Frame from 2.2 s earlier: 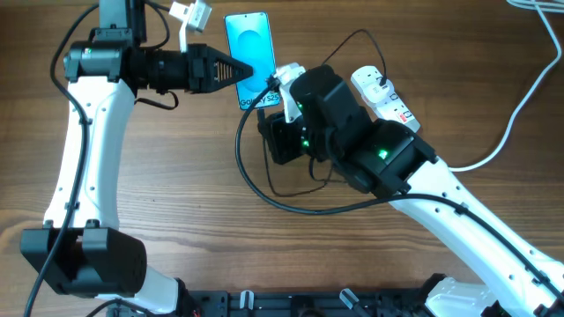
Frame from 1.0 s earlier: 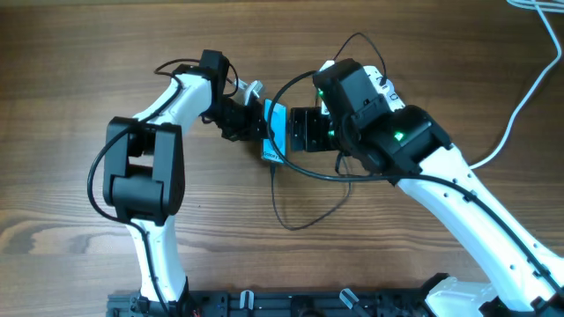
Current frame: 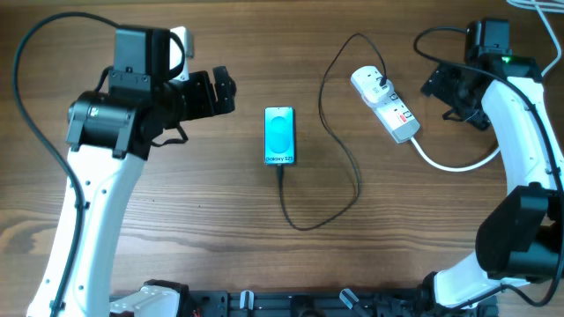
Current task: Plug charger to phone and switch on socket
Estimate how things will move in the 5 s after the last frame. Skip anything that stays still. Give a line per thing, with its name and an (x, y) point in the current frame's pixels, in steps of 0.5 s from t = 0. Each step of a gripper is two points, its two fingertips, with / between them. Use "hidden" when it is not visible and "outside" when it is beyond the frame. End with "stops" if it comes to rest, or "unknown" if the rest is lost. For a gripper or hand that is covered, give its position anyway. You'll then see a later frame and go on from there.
robot's right gripper: (432, 90)/(471, 115) (424, 83)/(461, 107) (428, 72)/(466, 95) (403, 93)/(439, 108) (399, 95)/(434, 110) (399, 95)/(433, 111) (396, 95)/(429, 112) (393, 101)/(427, 119) (431, 95)/(476, 117) (437, 171)/(483, 188) (439, 165)/(486, 181)

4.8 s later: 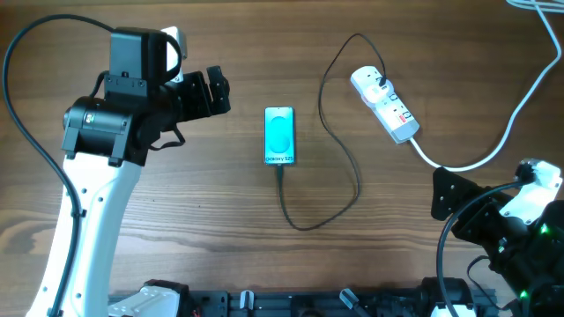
robot's left gripper: (178, 96)/(227, 86) (178, 96)/(227, 86) (178, 96)/(227, 86) (178, 96)/(227, 86) (178, 96)/(227, 86) (178, 96)/(227, 86) (178, 101)/(227, 91) (169, 130)/(217, 120) (174, 164)/(216, 161) (172, 166)/(215, 172) (164, 165)/(208, 169)
robot's right gripper: (437, 171)/(483, 188) (418, 160)/(468, 157) (402, 164)/(449, 157) (406, 163)/(455, 159) stops

